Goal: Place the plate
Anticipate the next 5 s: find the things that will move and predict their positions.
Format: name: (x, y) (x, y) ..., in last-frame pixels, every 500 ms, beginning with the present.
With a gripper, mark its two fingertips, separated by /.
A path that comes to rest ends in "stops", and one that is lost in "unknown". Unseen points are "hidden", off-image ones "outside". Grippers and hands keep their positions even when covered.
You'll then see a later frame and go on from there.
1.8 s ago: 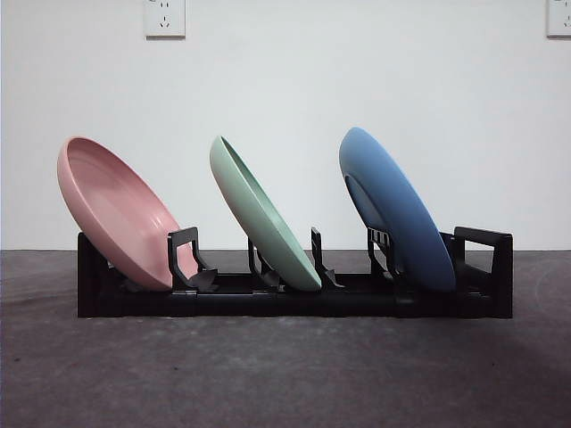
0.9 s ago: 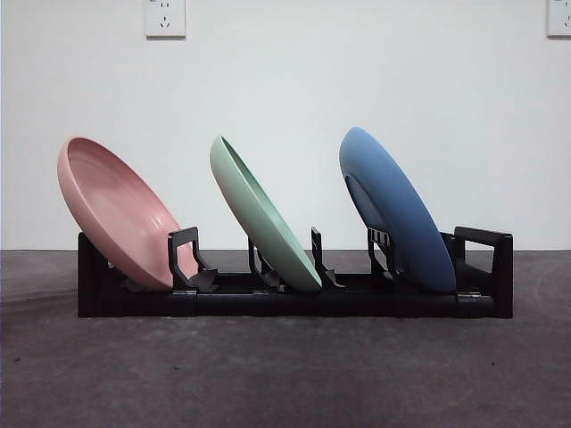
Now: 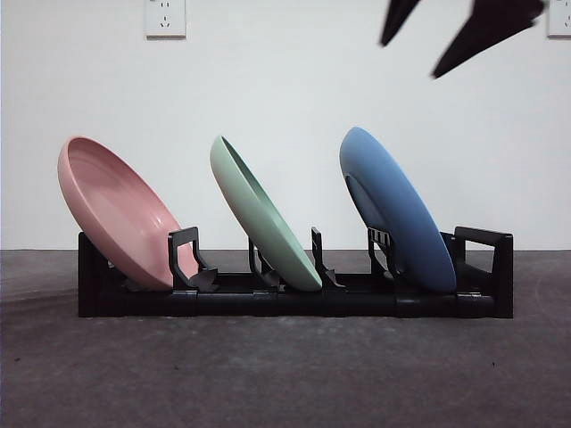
blue plate: (397, 210) (397, 210) (393, 189) (381, 98) (382, 32) (390, 100) (318, 280) (290, 337) (275, 362) stops
left gripper: outside outside outside outside outside outside outside outside outside (1, 95)/(22, 83) (52, 142)/(99, 132)
right gripper: (383, 45)/(434, 78) (356, 107)/(388, 120) (340, 125)/(357, 124) (340, 91)/(353, 87) outside (387, 66)/(398, 54) (286, 304)/(300, 284) (235, 377)/(256, 353) (85, 361)/(174, 299) (395, 81)/(434, 92) (478, 63)/(518, 70)

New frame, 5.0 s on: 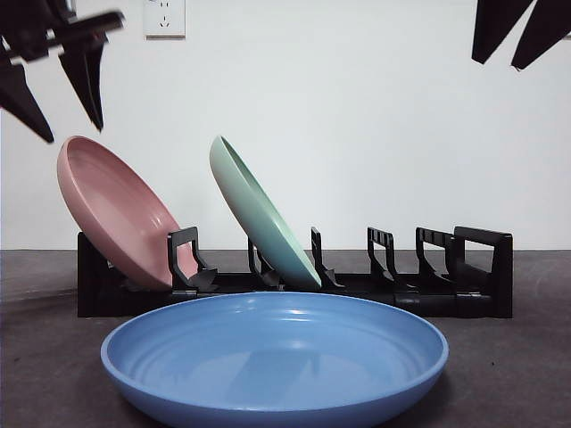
pink plate: (127, 214) (123, 211) (94, 138) (65, 88) (49, 117) (67, 193) (120, 262) (209, 297) (260, 336) (270, 345) (270, 345)
left gripper: (52, 142)/(100, 131) (57, 151)/(77, 152) outside outside outside outside (0, 260)/(0, 259) (52, 276)/(72, 276) (98, 313)/(122, 314) (55, 246)/(127, 224) outside
right gripper: (477, 62)/(517, 70) (493, 70)/(533, 75) (498, 71)/(537, 76) (501, 72)/(540, 77) (501, 72)/(540, 77) (503, 74)/(542, 78) (505, 75)/(544, 78) (505, 75)/(544, 78) (505, 75)/(544, 78) (503, 74)/(543, 78) (357, 43)/(395, 67)

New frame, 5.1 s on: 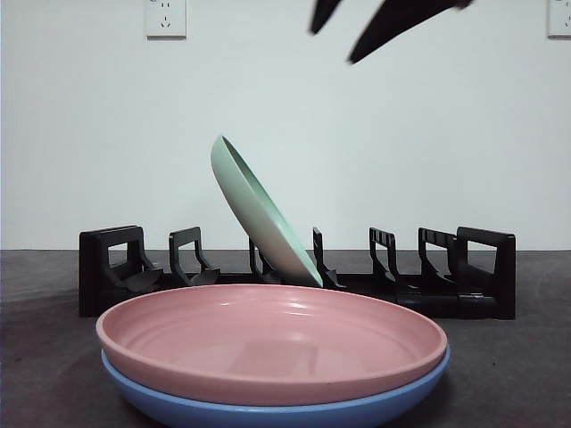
green plate: (265, 215) (265, 215) (264, 210) (271, 122) (265, 85) (253, 198) (261, 307) (273, 328) stops
right gripper: (313, 34)/(351, 63) (214, 108)/(255, 126) (198, 149)/(225, 146) (211, 53)/(227, 50) (205, 10)/(217, 6) (186, 168)/(203, 154) (178, 303)/(207, 285) (102, 165)/(204, 171) (328, 133)/(376, 136) (435, 112)/(448, 114) (422, 97)/(428, 100)

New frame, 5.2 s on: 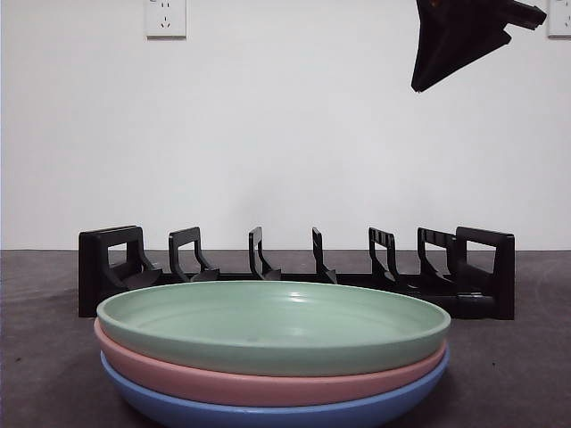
right gripper: (414, 88)/(419, 92) (406, 74)/(411, 78) (426, 66)/(431, 69) outside outside outside outside outside outside outside outside

